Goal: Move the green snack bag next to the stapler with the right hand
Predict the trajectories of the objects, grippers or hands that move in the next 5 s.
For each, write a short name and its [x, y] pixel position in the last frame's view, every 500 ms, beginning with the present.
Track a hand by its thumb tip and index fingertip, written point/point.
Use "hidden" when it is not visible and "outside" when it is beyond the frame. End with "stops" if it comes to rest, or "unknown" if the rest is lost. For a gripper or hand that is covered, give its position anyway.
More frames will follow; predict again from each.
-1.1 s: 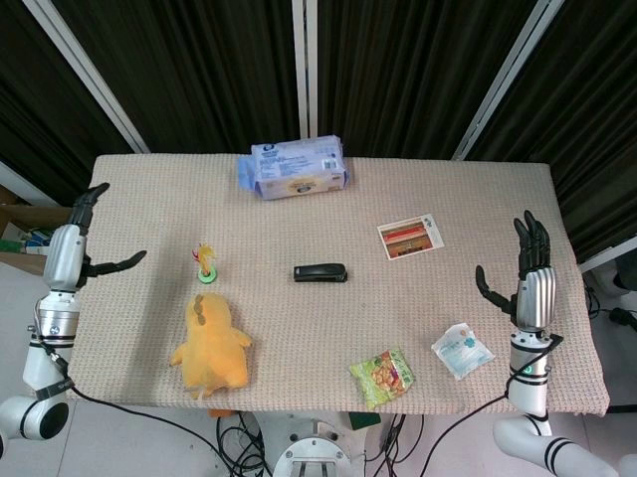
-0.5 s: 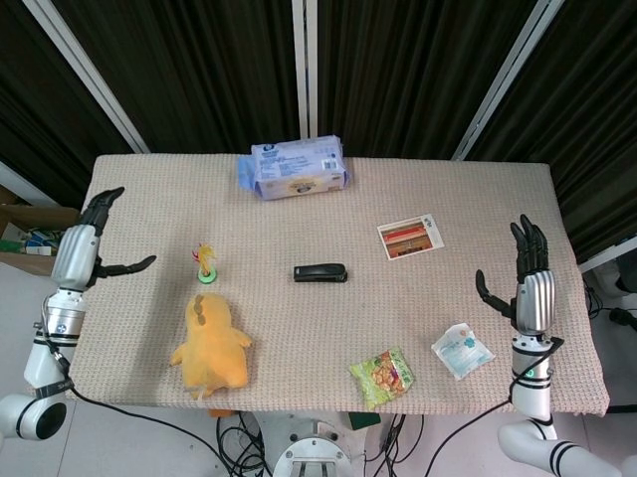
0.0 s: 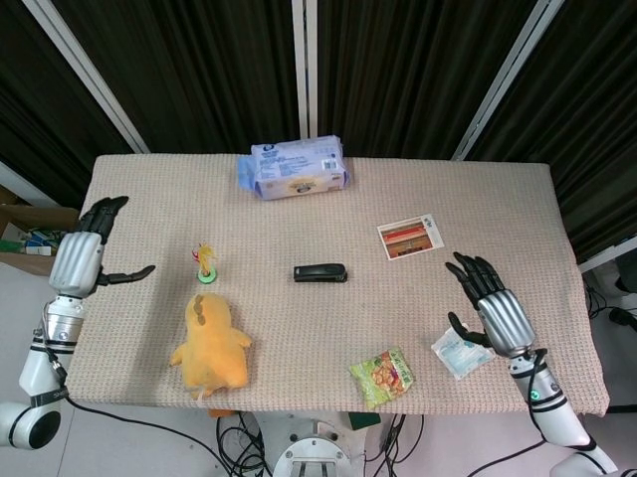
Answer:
green snack bag: [383, 377] [383, 377] [383, 377] [383, 377] [386, 378] [395, 375] [391, 344] [363, 243] [312, 221] [298, 234] [291, 235]
left hand: [154, 267]/[127, 198] [163, 271]/[140, 203] [163, 273]/[140, 205] [160, 274]/[136, 206] [162, 274]/[138, 207] [160, 275]/[137, 209] [156, 276]/[132, 209] [151, 275]/[125, 209] [149, 273]/[123, 208] [143, 274]/[117, 209] [136, 275]/[108, 210]
right hand: [450, 313]/[446, 263] [417, 398]/[381, 340] [404, 408]/[360, 354] [391, 405]/[351, 356] [389, 397]/[365, 361] [393, 386]/[383, 365] [392, 356]/[385, 335] [364, 255]/[361, 234] [311, 231]/[307, 212] [297, 240]/[285, 209] [322, 225]/[305, 164]

